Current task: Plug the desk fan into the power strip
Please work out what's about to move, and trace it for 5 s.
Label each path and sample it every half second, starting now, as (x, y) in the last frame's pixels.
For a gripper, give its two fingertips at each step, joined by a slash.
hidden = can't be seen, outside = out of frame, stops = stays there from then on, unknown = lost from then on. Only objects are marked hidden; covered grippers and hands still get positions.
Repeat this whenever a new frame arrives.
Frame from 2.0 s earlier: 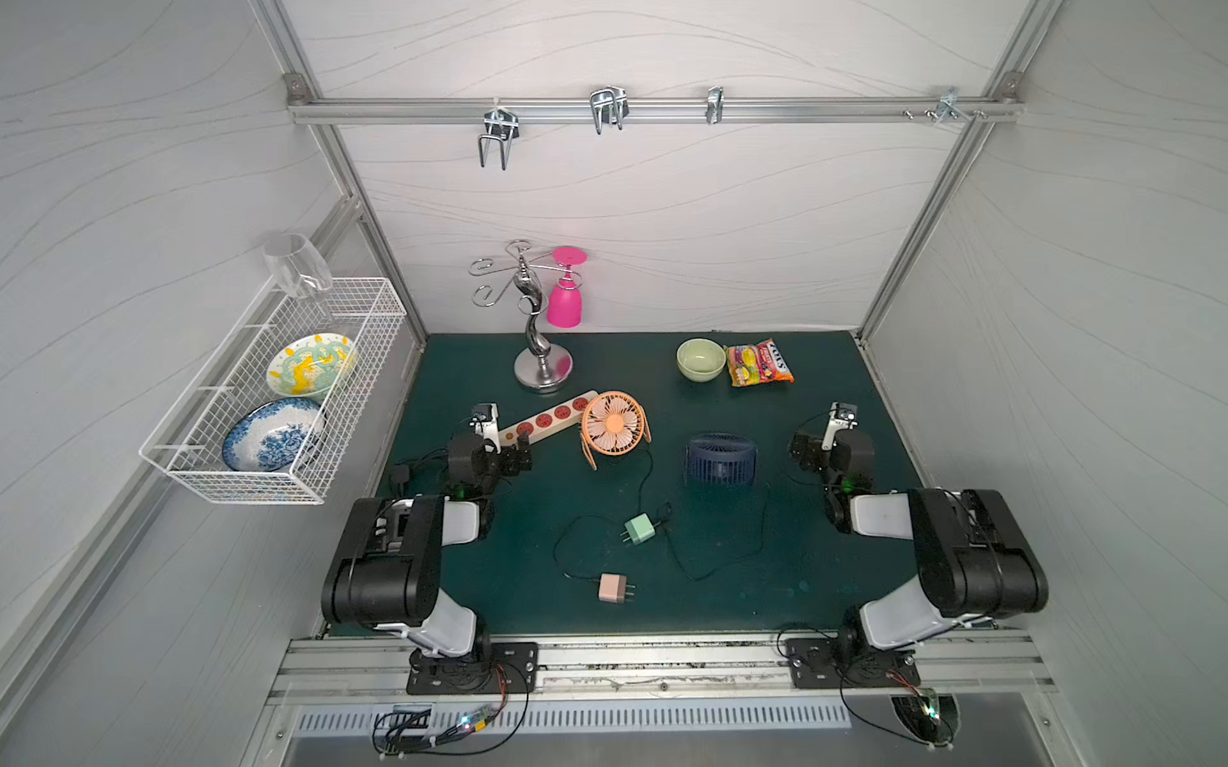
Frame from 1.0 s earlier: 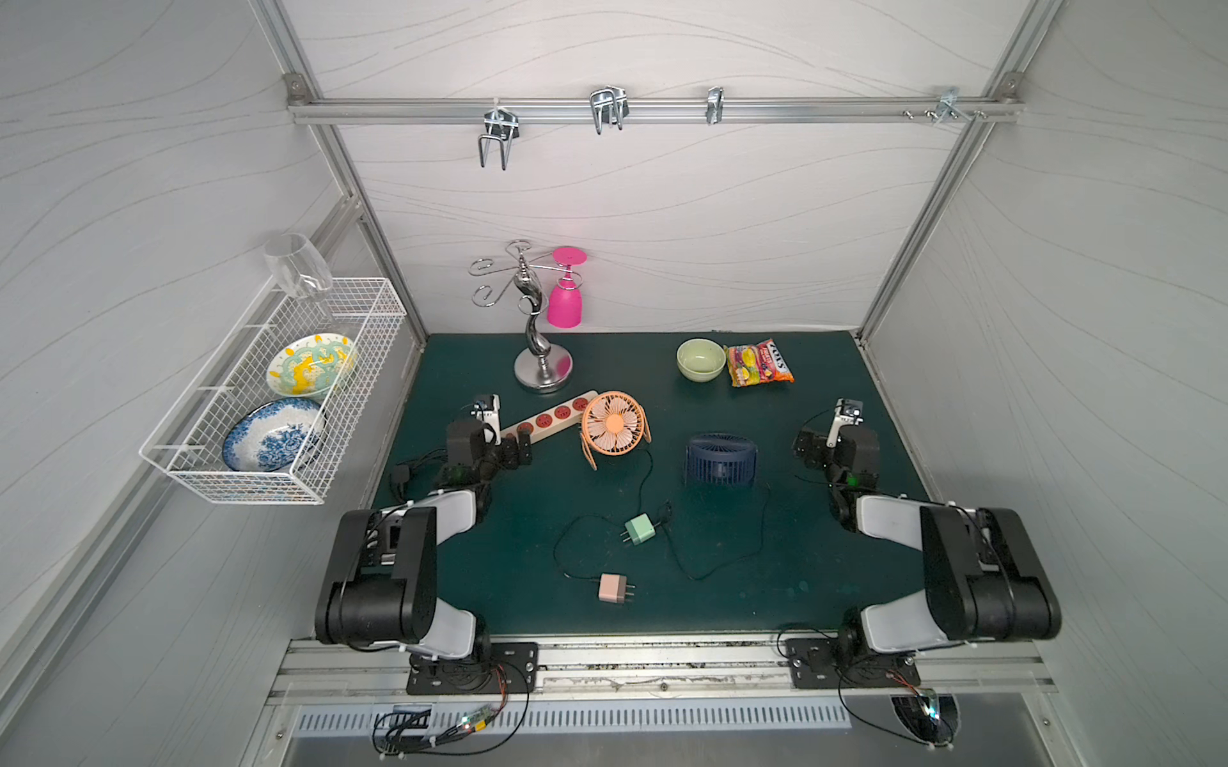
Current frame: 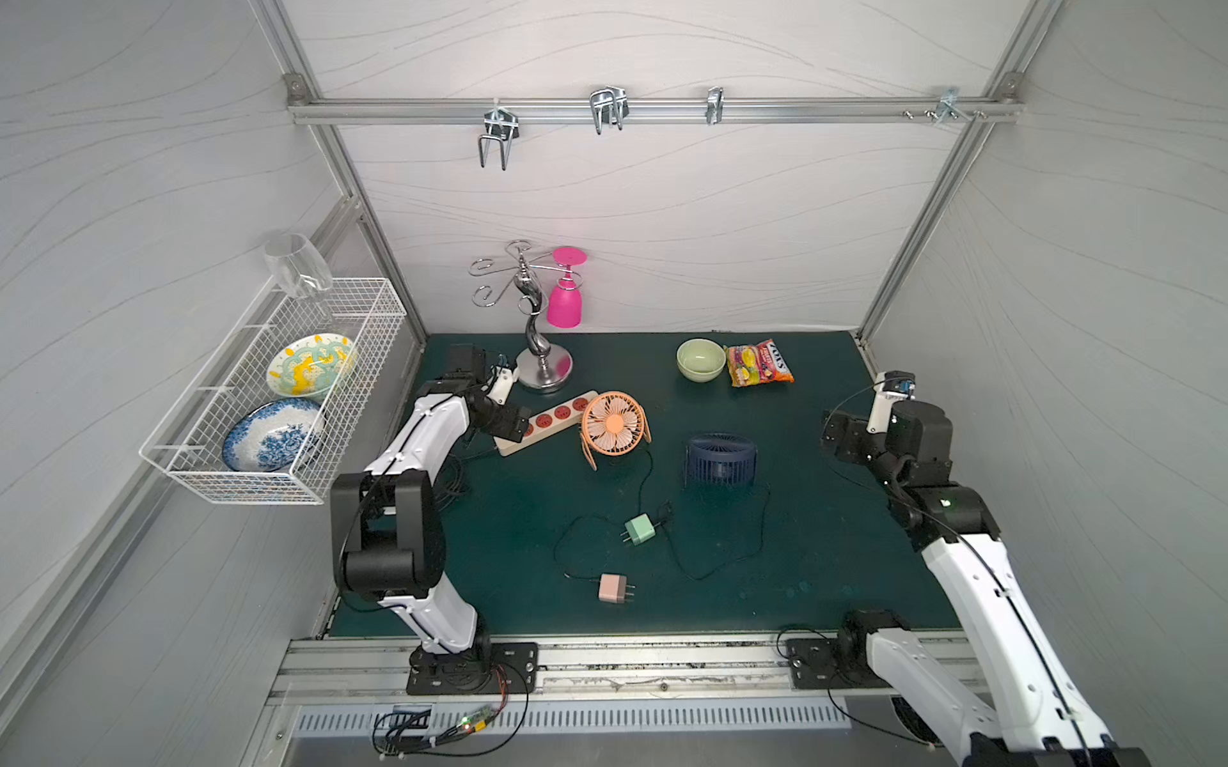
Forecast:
beige power strip with red sockets: (547, 422) (547, 422) (547, 422) (546, 422) (539, 429) (528, 447) (524, 468) (527, 472) (533, 476) stops
left gripper: (516, 441)/(528, 422) (530, 437)/(543, 419) (537, 435)/(550, 418) (544, 431)/(543, 414) (544, 437)/(532, 421) (537, 450)/(517, 441) (537, 468)/(513, 463) (540, 472)/(515, 469) (547, 477)/(522, 474) (566, 481)/(560, 460) (564, 468)/(566, 441)
right gripper: (827, 445)/(829, 418) (813, 471)/(814, 443) (806, 481)/(806, 453) (807, 481)/(807, 453) (808, 481)/(808, 453) (808, 481)/(808, 453) (806, 481)/(806, 453) stops

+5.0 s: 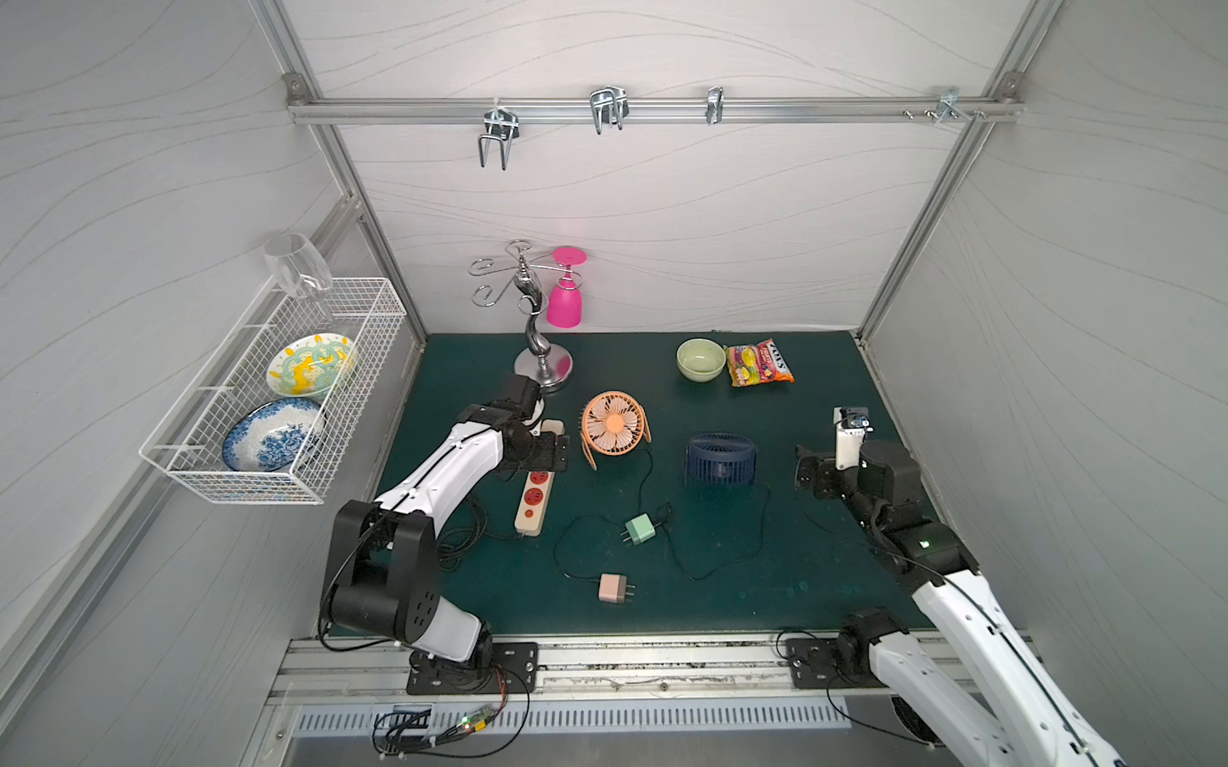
pink plug adapter: (614, 587) (614, 587) (614, 587) (614, 587) (614, 587) (614, 587) (614, 587) (610, 583) (616, 553) (624, 514) (625, 499)
left gripper: (564, 468)/(566, 441) (537, 470)/(539, 443) (528, 474)/(530, 443) (524, 474)/(526, 441) (522, 472)/(524, 439) (522, 472)/(524, 439) (522, 474)/(524, 441) (524, 474)/(526, 441) (537, 472)/(542, 443) (553, 486)/(571, 464) (564, 503)/(586, 486)
right gripper: (798, 483)/(798, 454) (771, 497)/(767, 468) (711, 538)/(699, 512) (679, 583)/(656, 558) (679, 614)/(649, 603) (660, 617)/(635, 604) (626, 606)/(624, 579) (620, 594)/(620, 573) (623, 564)/(624, 543) (630, 526)/(632, 505) (631, 513)/(635, 492)

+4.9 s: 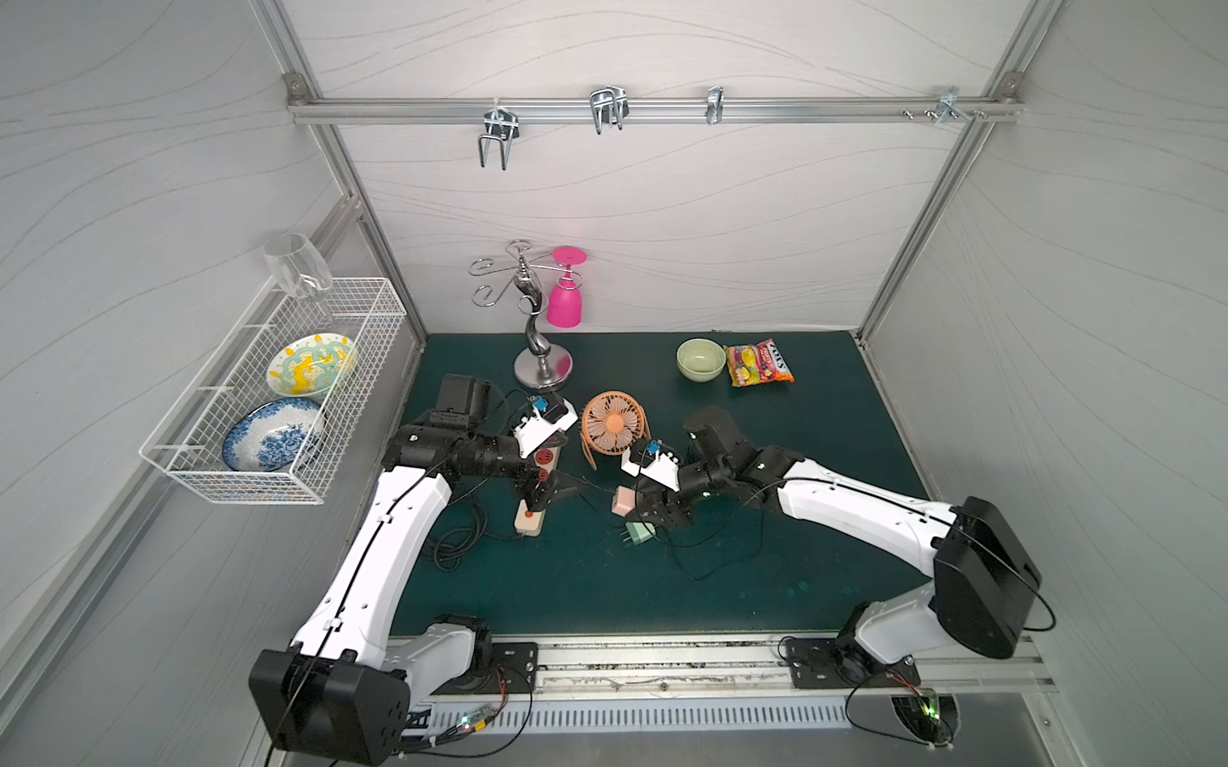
pink plug adapter: (626, 500) (624, 495) (624, 490) (622, 486) (623, 484) (625, 480) (609, 458) (572, 432) (551, 416) stops
left gripper: (560, 502)/(583, 485) (581, 507)/(595, 491) (600, 509)/(606, 492) (612, 502)/(614, 483) (620, 496)/(622, 475) (623, 492)/(625, 471) (604, 470)/(609, 449) (565, 443)/(572, 424) (543, 427)/(553, 410) stops
right gripper: (631, 514)/(635, 493) (631, 508)/(635, 487) (631, 503)/(634, 482) (630, 499)/(633, 480) (631, 499)/(633, 478) (633, 503)/(639, 476) (662, 495)/(679, 483) (718, 490)/(740, 492) (750, 490)/(772, 500) stops

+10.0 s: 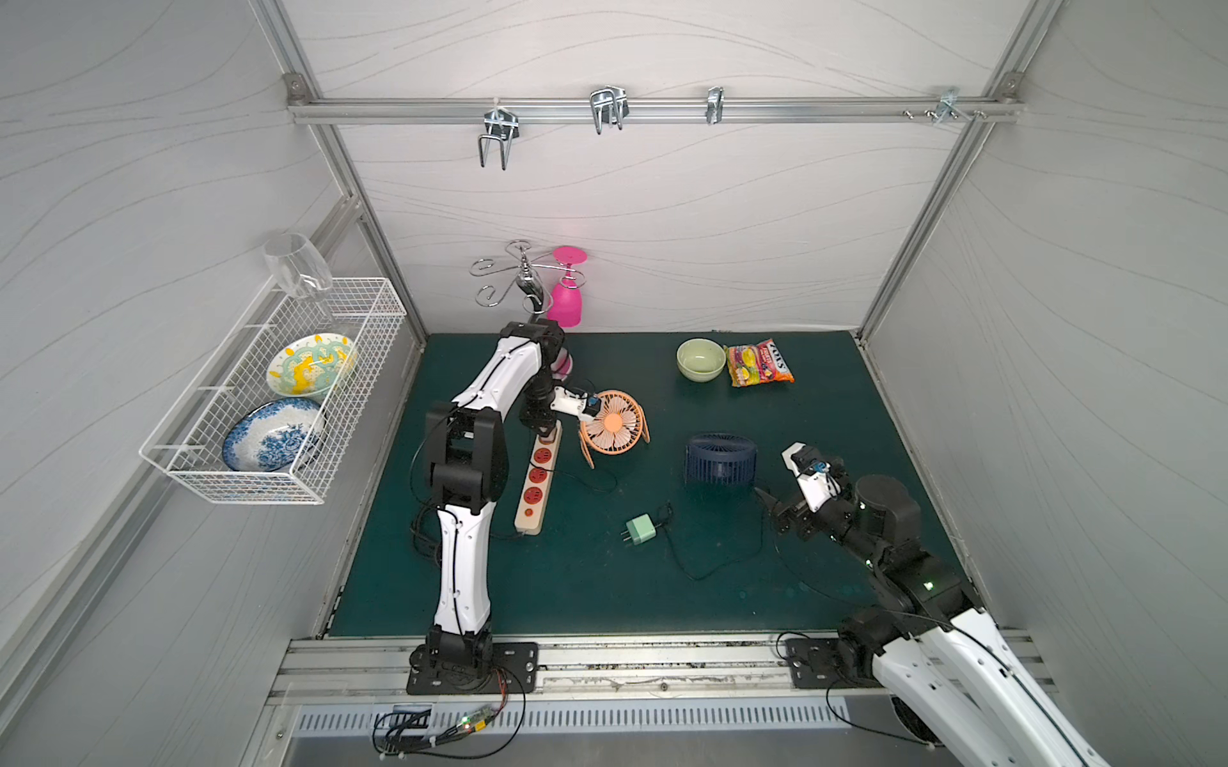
right gripper: (754, 487)/(775, 506) (754, 487)/(775, 506) (754, 487)/(775, 506) (754, 487)/(775, 506) (754, 487)/(775, 506) (754, 487)/(775, 506) (754, 487)/(775, 506) (756, 487)/(777, 506) (756, 487)/(777, 506) (753, 490)/(774, 509) (738, 509)/(756, 520)

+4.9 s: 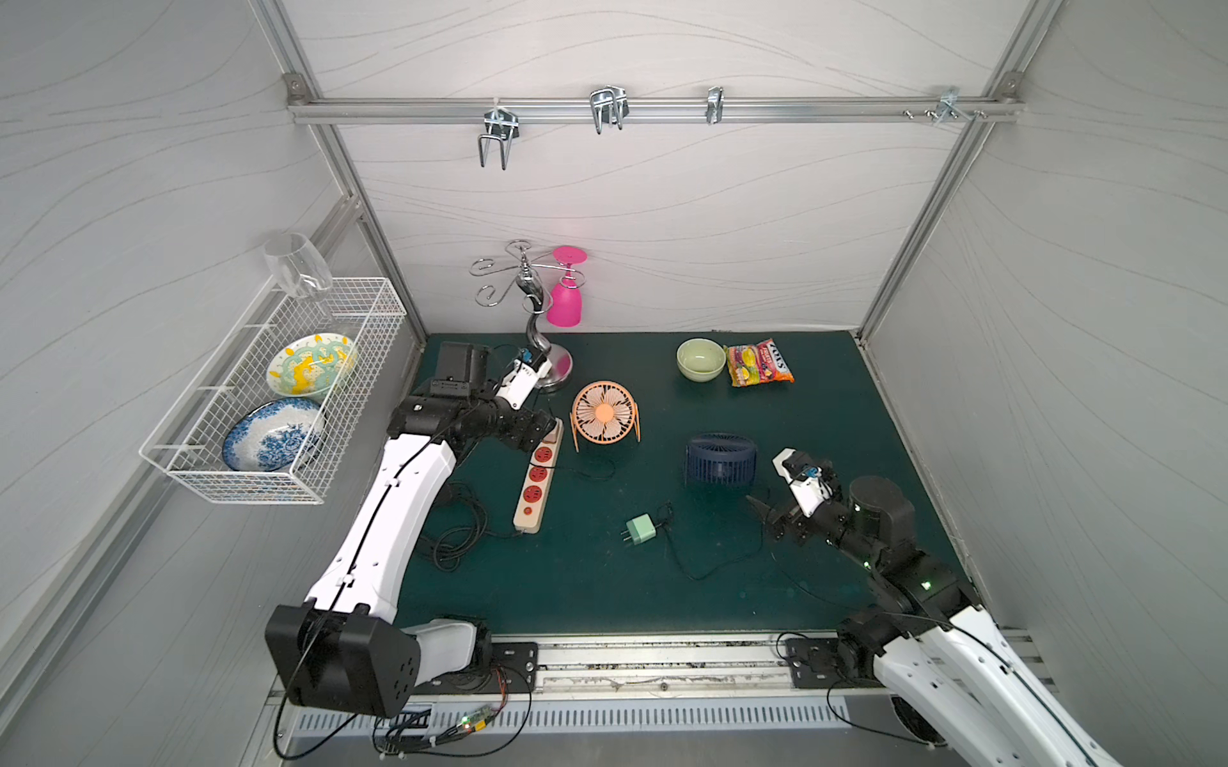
left gripper: (531, 451)/(555, 426) (530, 463)/(543, 434) (519, 458)/(523, 426) stops
right gripper: (744, 499)/(766, 516) (712, 548)/(716, 535) (687, 559)/(686, 539) (670, 559)/(668, 536) (657, 553)/(656, 531) (651, 532)/(646, 513) (642, 517)/(627, 503) (634, 525)/(612, 511) (635, 544)/(612, 522) (632, 555)/(612, 529) (628, 558)/(612, 531)

